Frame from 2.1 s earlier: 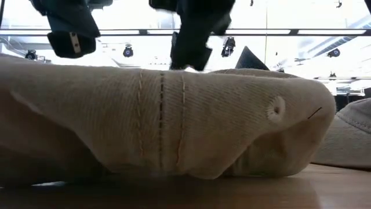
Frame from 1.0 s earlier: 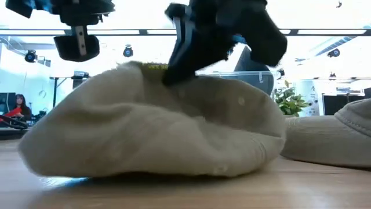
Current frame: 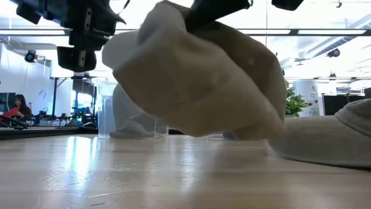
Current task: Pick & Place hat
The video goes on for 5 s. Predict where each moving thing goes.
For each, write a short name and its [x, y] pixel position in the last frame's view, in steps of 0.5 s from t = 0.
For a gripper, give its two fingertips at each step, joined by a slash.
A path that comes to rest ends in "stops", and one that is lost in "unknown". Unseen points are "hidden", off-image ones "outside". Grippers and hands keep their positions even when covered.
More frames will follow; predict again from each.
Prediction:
beige baseball cap: [197, 73] [186, 82] [179, 85] [177, 87] [180, 79] [184, 70] [183, 78] [174, 75] [176, 41] [148, 26] [142, 52]
robot's left gripper: [118, 38]/[122, 20] [135, 29]/[137, 9] [137, 18]/outside [138, 21]/[139, 1] [136, 30]/[138, 11] [134, 44]/[138, 26] [134, 36]/[137, 19] [139, 15]/[139, 13] outside outside [137, 24]/[138, 24]
robot's right gripper: [186, 28]/[186, 28] [185, 26]/[185, 26] [185, 27]/[185, 27] [185, 27]/[185, 27] [185, 27]/[185, 27] [184, 27]/[184, 27] [180, 29]/[180, 29] [173, 31]/[173, 31] outside outside outside

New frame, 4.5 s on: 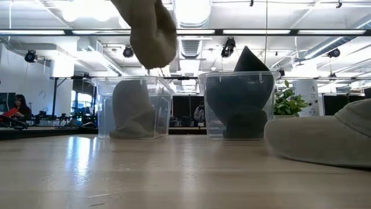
beige baseball cap: [148, 26] [142, 52] [136, 77] [132, 95] [132, 101] stops
beige baseball cap: [339, 136] [339, 136] [339, 136] [339, 136] [339, 136] [339, 136] [337, 137] [328, 138] [319, 139] [311, 139] [305, 139]
robot's left gripper: outside [137, 24]/[138, 24] [134, 48]/[134, 48] [146, 73]/[146, 73] [142, 83]/[146, 82] [137, 26]/[143, 17] outside [192, 50]/[201, 24] [213, 90]/[227, 71] [196, 111]/[210, 94] [197, 110]/[212, 87]
robot's right gripper: outside outside outside outside [243, 15]/[246, 19] [283, 38]/[282, 46] outside outside [350, 156]/[350, 160] [331, 168]/[330, 169] [309, 164]/[313, 166]

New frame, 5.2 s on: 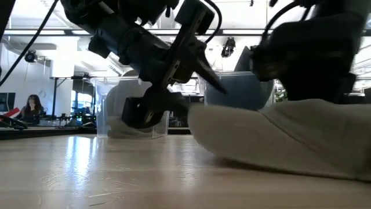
beige baseball cap: [301, 139] [268, 119] [217, 52] [158, 15] [144, 52] [140, 72] [137, 91] [134, 106] [134, 103] [134, 100] [133, 99]
robot's left gripper: [202, 104]/[216, 80] [208, 91]/[210, 86] [175, 1]/[175, 0] outside [139, 20]/[139, 20] [135, 47]/[135, 47] [139, 69]/[140, 69] [139, 95]/[140, 95] [143, 78]/[150, 76] [135, 32]/[143, 24] outside
robot's right gripper: [290, 157]/[296, 160] [253, 128]/[259, 134] [257, 23]/[261, 32] [254, 20]/[260, 27] [261, 34]/[267, 40] [263, 40]/[270, 46] [264, 43]/[271, 48] [264, 42]/[271, 48] [264, 42]/[271, 48] [266, 38]/[270, 45] outside

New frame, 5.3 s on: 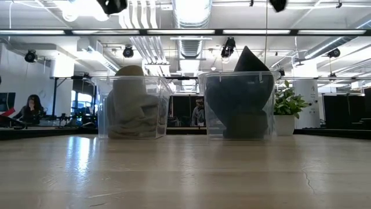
robot's left gripper: outside outside [100, 7]/outside [94, 50]/[83, 30] [78, 55]/[65, 34] [77, 38]/[57, 28] [85, 47]/[70, 35] stops
robot's right gripper: outside outside [286, 7]/[283, 17] [300, 80]/[295, 85] [300, 87]/[296, 91] stops

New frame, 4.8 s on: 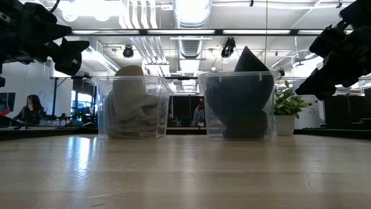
robot's right gripper: [300, 88]/[296, 92] [301, 87]/[297, 91] [299, 54]/[295, 60] [300, 43]/[295, 47] stops

